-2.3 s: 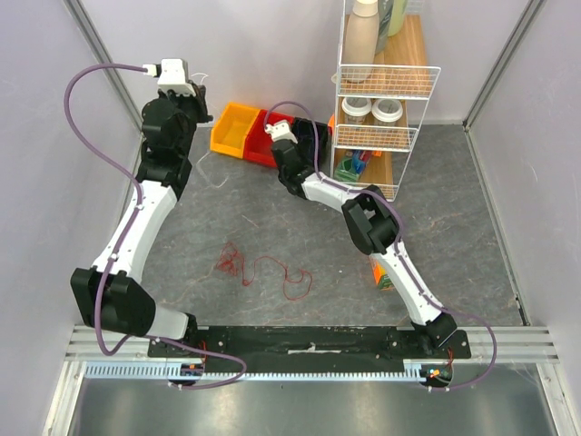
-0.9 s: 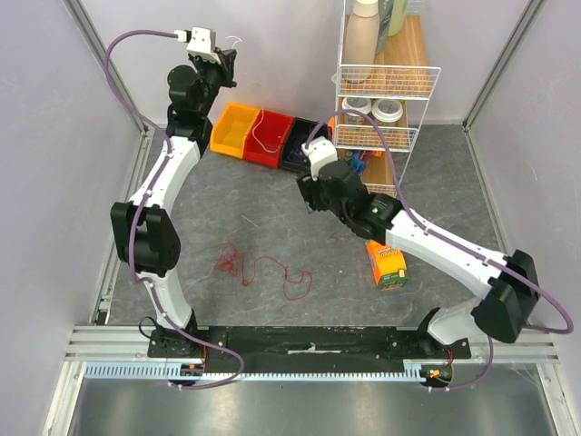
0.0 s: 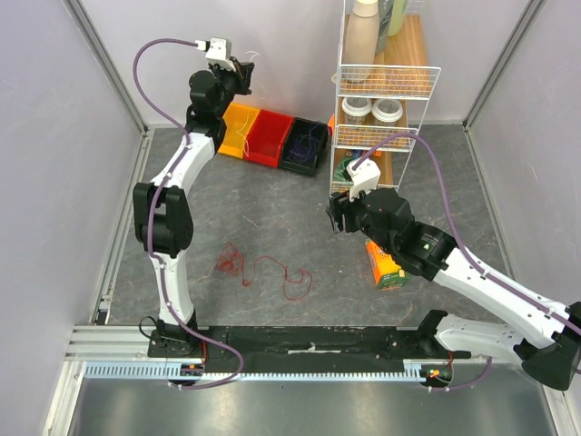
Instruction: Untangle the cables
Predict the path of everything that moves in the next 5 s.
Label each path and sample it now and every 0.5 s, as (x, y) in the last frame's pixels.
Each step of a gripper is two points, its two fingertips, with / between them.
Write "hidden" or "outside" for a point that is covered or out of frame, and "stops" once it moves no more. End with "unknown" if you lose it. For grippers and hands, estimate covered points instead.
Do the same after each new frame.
white cable: (249, 111) (254, 121) (260, 132) (261, 143) (261, 149) (260, 153) (258, 157) (258, 159) (258, 158) (264, 145) (266, 141)
robot's left gripper: (253, 64)/(253, 64) (262, 68)/(262, 68) (267, 104)/(267, 104) (257, 111)/(273, 110) (247, 140)/(264, 136) (256, 140)/(269, 132) (248, 153)/(263, 144) (241, 161)/(252, 151) (258, 154)/(258, 154) (268, 123)/(268, 123) (266, 130)/(271, 123)
robot's right gripper: (328, 207)/(348, 198) (328, 211)/(349, 201) (329, 215)/(349, 206) (331, 217)/(351, 207) (332, 225)/(352, 215) (334, 225)/(353, 215) (336, 229)/(355, 219) (338, 228)/(357, 218) (338, 230)/(357, 221) (336, 232)/(355, 223) (334, 233)/(352, 224)

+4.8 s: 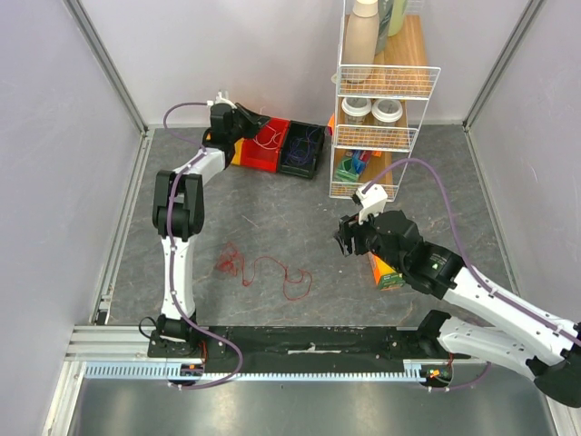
thicker red cable: (271, 272) (271, 272) (271, 272) (278, 265) (292, 254) (298, 252) (304, 250) (310, 248) (342, 240) (374, 236) (437, 230)
thin red cable: (228, 262) (228, 262) (228, 262) (233, 260) (251, 255) (266, 253) (267, 252) (268, 252) (228, 245) (176, 238) (169, 237)
robot's left gripper: (269, 119)/(269, 119) (253, 153)/(266, 140) (227, 232)/(244, 220) (220, 261)/(234, 249) (232, 260)/(237, 256) (244, 260)/(254, 253) (268, 270)/(277, 259) (270, 252)/(270, 252) (200, 228)/(200, 228) (174, 246)/(174, 246) (178, 249)/(178, 249)
robot's right gripper: (335, 232)/(353, 222) (329, 238)/(347, 228) (302, 286)/(317, 273) (312, 272)/(312, 272) (324, 245)/(324, 245) (325, 244)/(325, 244) (326, 244)/(326, 244) (342, 237)/(342, 237) (418, 208)/(418, 208) (483, 207)/(483, 207) (543, 212)/(543, 212)

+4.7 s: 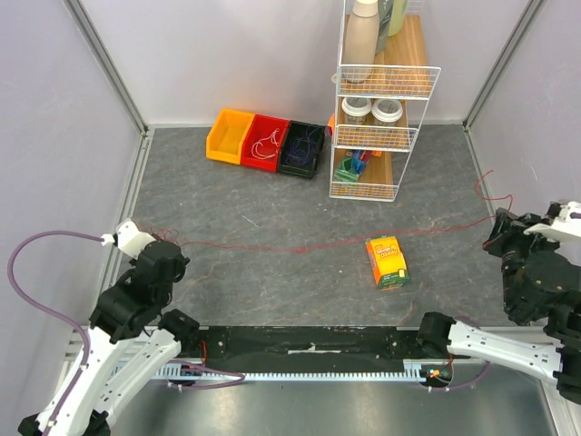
thicker red cable: (386, 233) (474, 228) (412, 213) (313, 214) (271, 255) (274, 269) (266, 262) (257, 255) (257, 255) (258, 255) (243, 218)
thin red cable: (163, 237) (173, 236) (192, 240) (209, 244) (215, 240) (218, 225) (212, 245) (206, 266) stops
robot's left gripper: (176, 247)/(176, 247) (180, 248)/(180, 248) (207, 245)/(207, 245) (214, 257)/(214, 257) (220, 248)/(220, 248) (220, 235)/(220, 235) (199, 255)/(222, 240) (228, 258)/(252, 245) (245, 252)/(263, 236) (257, 248)/(257, 248) (244, 213)/(244, 213)
robot's right gripper: (500, 208)/(500, 208) (542, 211)/(542, 211) (416, 163)/(416, 163) (311, 170)/(311, 170) (310, 241)/(310, 241) (311, 259)/(311, 259) (265, 256)/(277, 246) (308, 249)/(325, 239) (321, 259)/(338, 248) (330, 258)/(347, 247) (335, 258)/(353, 247)

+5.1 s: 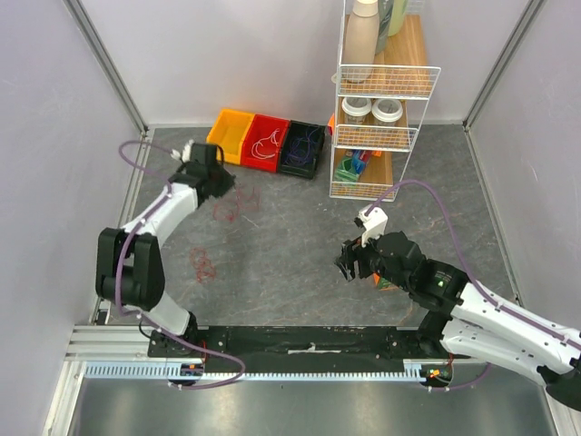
thicker red cable: (236, 203) (223, 126) (235, 105) (244, 85) (251, 69) (236, 69) (230, 84) (232, 99) (221, 119) (221, 125) (223, 128)
robot's left gripper: (234, 184)/(234, 184) (223, 93)/(223, 93) (230, 64)/(230, 64) (236, 34)/(236, 34) (241, 16)/(241, 16) outside (234, 35)/(234, 35) (234, 59)/(234, 59) (213, 84)/(213, 84) (202, 91)/(202, 91) (207, 100)/(207, 100)
robot's right gripper: (335, 259)/(353, 248) (334, 262)/(352, 250) (332, 261)/(350, 250) (329, 262)/(346, 251) (328, 262)/(345, 252) (327, 261)/(345, 251) (326, 262)/(344, 252) stops

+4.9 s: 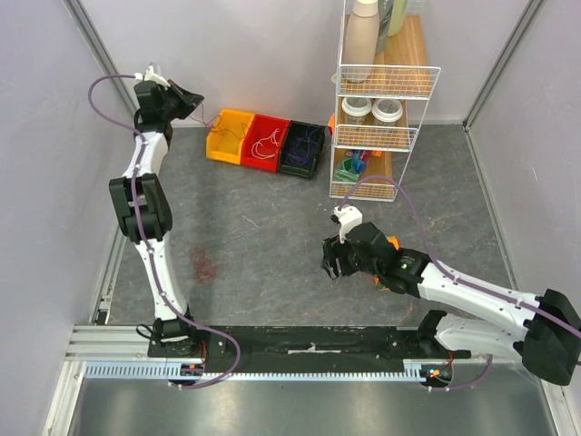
thicker red cable: (222, 127) (230, 137) stops
thin red cable: (202, 264) (202, 264) (202, 264) (202, 264) (203, 266) (211, 274) (251, 278) (258, 278) (257, 277) stops
robot's left gripper: (204, 98)/(204, 98) (249, 117)/(249, 117) (232, 128)/(238, 124) (219, 145)/(235, 133) (189, 256)/(205, 239) (215, 272)/(216, 271) (254, 273)/(272, 257) (235, 272)/(250, 261) (236, 267)/(242, 262) (242, 271)/(250, 265) (246, 269)/(246, 269)
robot's right gripper: (322, 263)/(340, 254) (322, 262)/(339, 253) (322, 261)/(340, 252) (324, 265)/(341, 255) (306, 289)/(321, 276) (299, 295)/(315, 283) (308, 278)/(328, 266) (270, 271)/(284, 262) (256, 281)/(262, 276) (259, 281)/(261, 279) (261, 281)/(261, 281)

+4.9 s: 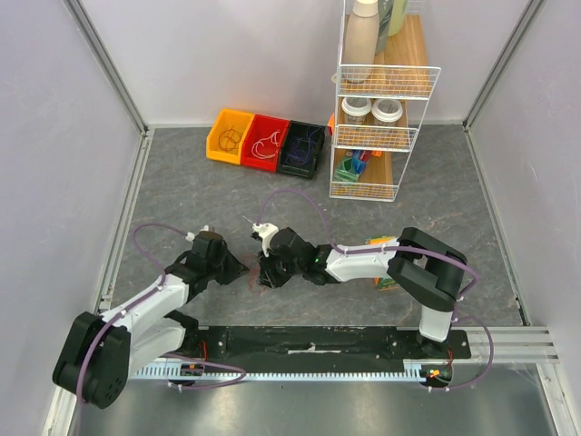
thin red cable: (256, 275) (262, 255) (266, 247) (265, 243) (261, 239) (259, 237) (284, 254) (301, 269) (311, 278) (306, 265) (307, 247)
robot's left gripper: (246, 269)/(246, 269) (230, 254)/(230, 254) (212, 254)/(212, 254) (171, 246)/(171, 246) (154, 247)/(154, 247) (140, 237)/(140, 237) (234, 251)/(234, 251) (241, 249)/(241, 249) (255, 252)/(255, 252) (255, 252)/(255, 252) (257, 265)/(257, 265)
robot's right gripper: (260, 282)/(262, 280) (297, 256)/(297, 256) (354, 241)/(354, 241) (348, 239)/(348, 239) (382, 231)/(382, 231) (369, 237)/(369, 237) (326, 262)/(327, 261) (323, 261)/(335, 255) (310, 272)/(324, 263) (305, 274)/(305, 274) (324, 211)/(324, 211)

